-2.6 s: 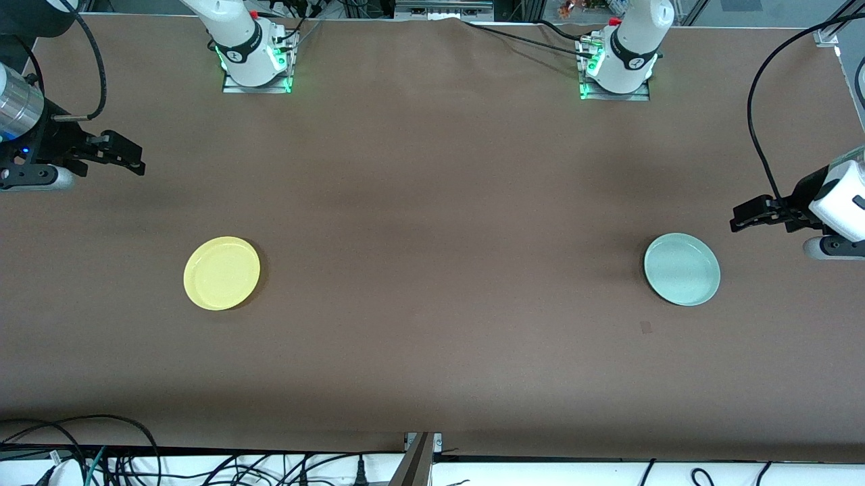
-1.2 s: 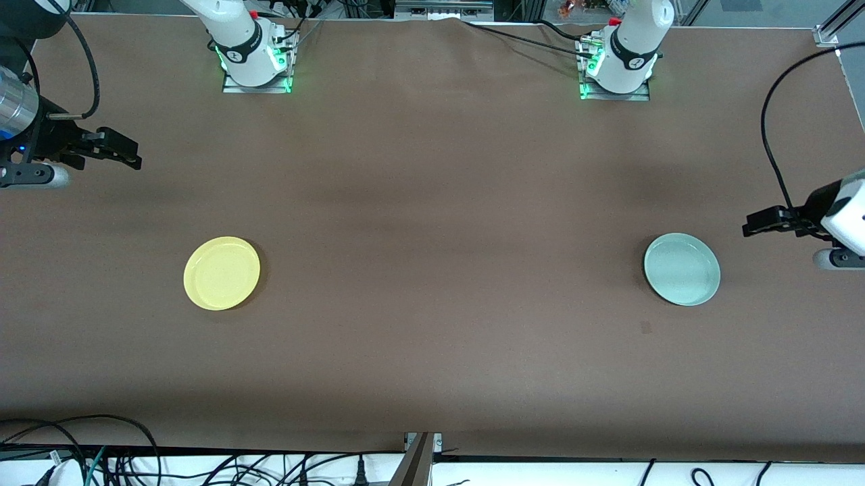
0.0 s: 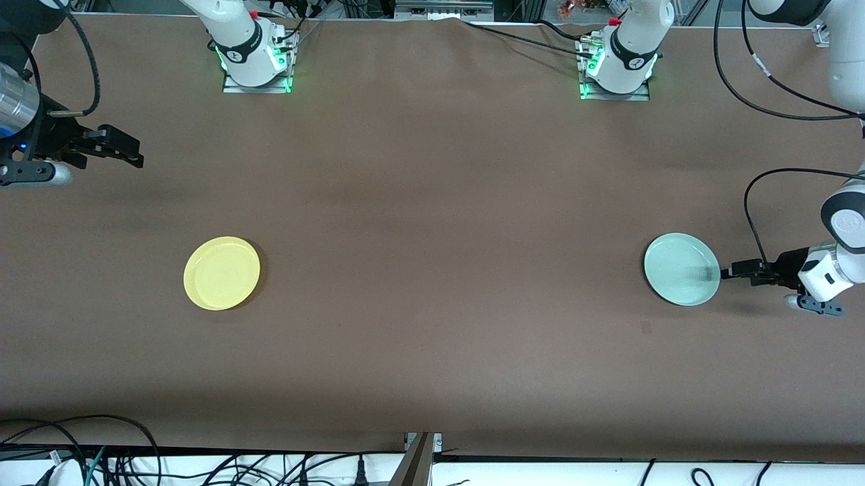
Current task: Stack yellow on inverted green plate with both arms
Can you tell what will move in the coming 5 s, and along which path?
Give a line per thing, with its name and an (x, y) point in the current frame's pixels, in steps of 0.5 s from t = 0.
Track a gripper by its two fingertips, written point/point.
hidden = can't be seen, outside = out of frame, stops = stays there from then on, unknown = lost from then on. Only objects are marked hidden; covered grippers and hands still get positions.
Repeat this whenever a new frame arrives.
pale green plate: (681, 269) (681, 269) (681, 269) (681, 269) (679, 274) (661, 298) (606, 319) (555, 334) (524, 323) (500, 309) (482, 301)
robot's left gripper: (723, 276)/(751, 282) (717, 278)/(743, 285) (708, 273)/(727, 279) (712, 275)/(716, 276) (715, 279)/(716, 279) (698, 314)/(699, 315) (650, 340)/(651, 341) (592, 344)/(593, 345) (543, 330)/(543, 331) (508, 309)/(508, 310) (484, 297)/(484, 297)
robot's right gripper: (86, 164)/(139, 163) (94, 164)/(147, 161) (94, 164)/(147, 161) (94, 164)/(147, 161) (92, 164)/(146, 161) (89, 163)/(142, 162) (89, 163)/(142, 162) (86, 163)/(139, 162) (86, 163)/(139, 162) (95, 165)/(148, 163) (107, 170)/(158, 167)

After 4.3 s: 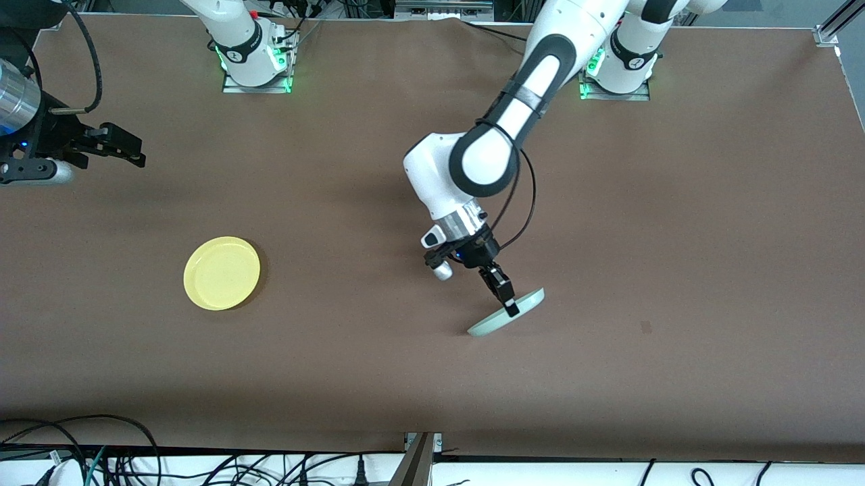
pale green plate: (506, 312) (487, 304) (472, 295) (444, 284) (438, 284) stops
yellow plate: (222, 273) (222, 273) (222, 273) (222, 273) (222, 273) (222, 273) (222, 273) (222, 273) (222, 273) (225, 274) (245, 284)
robot's left gripper: (516, 314)/(516, 314) (493, 302)/(493, 302) (471, 286)/(472, 287) (441, 265)/(441, 265) (422, 242)/(434, 242) (402, 229)/(430, 230) (452, 267)/(495, 269) (578, 299)/(630, 302) (698, 270)/(750, 274) (723, 228)/(774, 230) (717, 221)/(766, 224)
robot's right gripper: (88, 164)/(141, 162) (107, 170)/(159, 167) (104, 170)/(156, 167) (102, 169)/(153, 167) (98, 169)/(149, 168) (85, 171)/(136, 172) (78, 205)/(120, 212) (123, 266)/(159, 273) (170, 278)/(199, 285) (185, 282)/(196, 284) (193, 287)/(194, 287)

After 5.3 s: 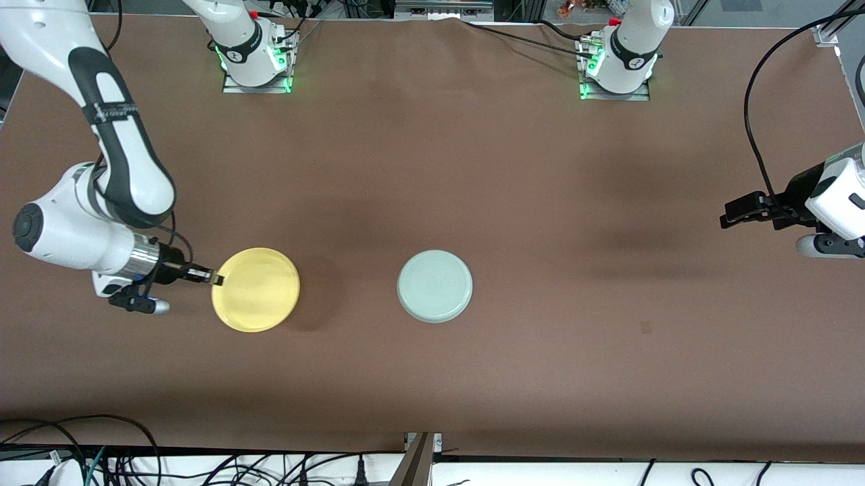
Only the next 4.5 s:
yellow plate: (255, 289) (343, 282) (406, 278) (428, 279) stops
robot's right gripper: (218, 281)/(219, 281) (306, 270)/(306, 270) (376, 262)/(376, 262) (393, 269)/(394, 269) (399, 266)/(399, 266) (394, 267)/(404, 269) (343, 260)/(378, 268) (233, 230)/(275, 238) (114, 190)/(163, 192) (62, 166)/(120, 169)

